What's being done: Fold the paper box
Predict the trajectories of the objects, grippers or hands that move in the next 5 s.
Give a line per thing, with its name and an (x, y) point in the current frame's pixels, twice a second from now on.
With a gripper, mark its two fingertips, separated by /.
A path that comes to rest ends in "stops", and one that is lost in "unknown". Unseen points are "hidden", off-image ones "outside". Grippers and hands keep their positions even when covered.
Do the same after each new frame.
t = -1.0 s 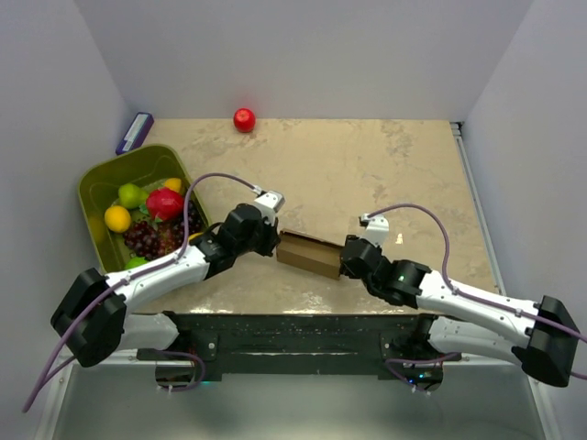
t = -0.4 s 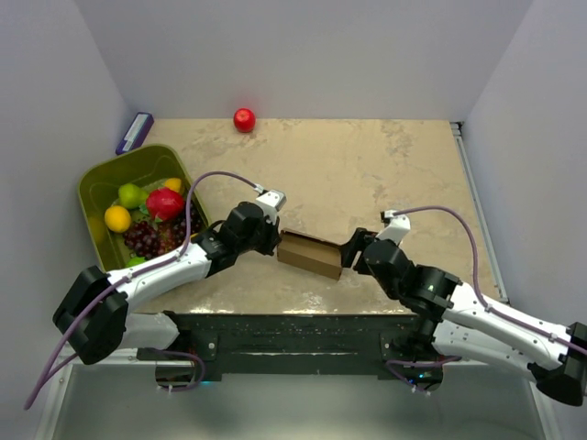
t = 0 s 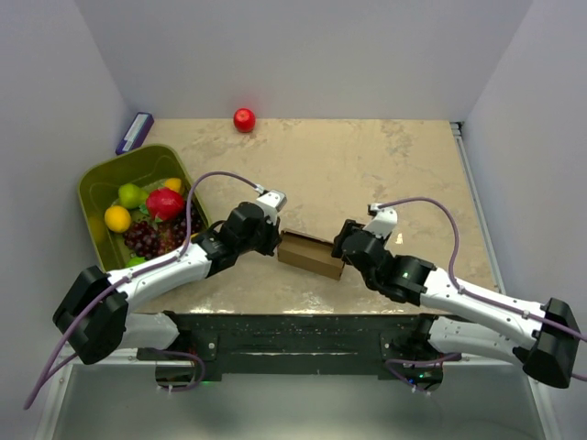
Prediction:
robot's left gripper: (280, 240)/(280, 240) (281, 241)/(281, 241) (278, 242)/(286, 246) (270, 246)/(286, 254) (273, 230)/(287, 234) (279, 227)/(289, 230) (277, 235)/(286, 237) (275, 239)/(283, 241) (275, 240)/(282, 242) (273, 244)/(281, 246) (270, 246)/(280, 249)
robot's right gripper: (336, 238)/(357, 242) (338, 241)/(355, 246) (338, 243)/(352, 248) (339, 243)/(352, 248) (338, 243)/(352, 248) (339, 243)/(353, 248) (337, 244)/(357, 251) (342, 242)/(362, 248) (343, 248)/(359, 253) (342, 258)/(354, 262) (341, 259)/(354, 263)

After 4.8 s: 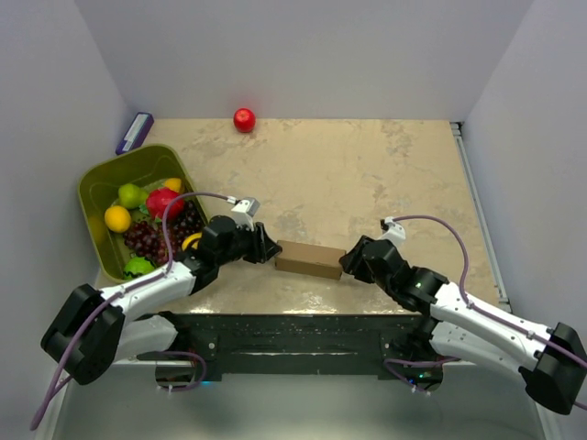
brown cardboard box: (310, 259) (310, 260) (310, 260) (311, 260) (313, 258) (318, 243) (322, 226) stops
robot's left gripper: (272, 246)/(280, 248) (268, 246)/(279, 248) (268, 250)/(278, 253) (269, 251)/(280, 253) (279, 248)/(287, 250) (288, 230)/(293, 231) (289, 215)/(293, 217) (289, 218)/(308, 231) (288, 207)/(309, 220) (228, 148)/(256, 151) (205, 145)/(237, 147)
robot's right gripper: (342, 259)/(352, 263) (341, 257)/(355, 261) (342, 261)/(354, 264) (340, 256)/(354, 260) (336, 251)/(348, 255) (344, 238)/(352, 240) (344, 226)/(350, 225) (332, 226)/(354, 224) (330, 214)/(355, 212) (380, 185)/(405, 191) (391, 177)/(418, 182)

